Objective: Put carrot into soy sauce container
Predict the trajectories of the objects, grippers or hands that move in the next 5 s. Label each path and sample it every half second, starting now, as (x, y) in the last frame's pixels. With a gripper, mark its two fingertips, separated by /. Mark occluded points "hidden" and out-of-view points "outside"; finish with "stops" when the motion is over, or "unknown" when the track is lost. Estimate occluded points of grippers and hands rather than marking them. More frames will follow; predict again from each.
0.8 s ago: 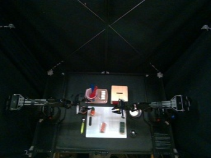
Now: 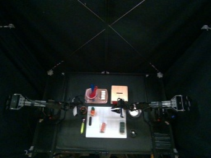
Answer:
small orange toy carrot: (93, 111) (93, 111) (93, 111) (92, 111) (90, 110) (86, 108) (84, 109) stops
robot's left gripper: (86, 105)/(87, 112) (89, 108)/(90, 115) (94, 109)/(95, 115) (94, 109)/(95, 115) (94, 109)/(95, 115) (85, 105)/(86, 111) stops
robot's right gripper: (112, 113)/(112, 108) (112, 113)/(112, 109) (113, 114)/(113, 109) (113, 114)/(113, 110) (113, 114)/(113, 110) (113, 115)/(113, 110) (113, 115)/(113, 110) (113, 116)/(113, 112) stops

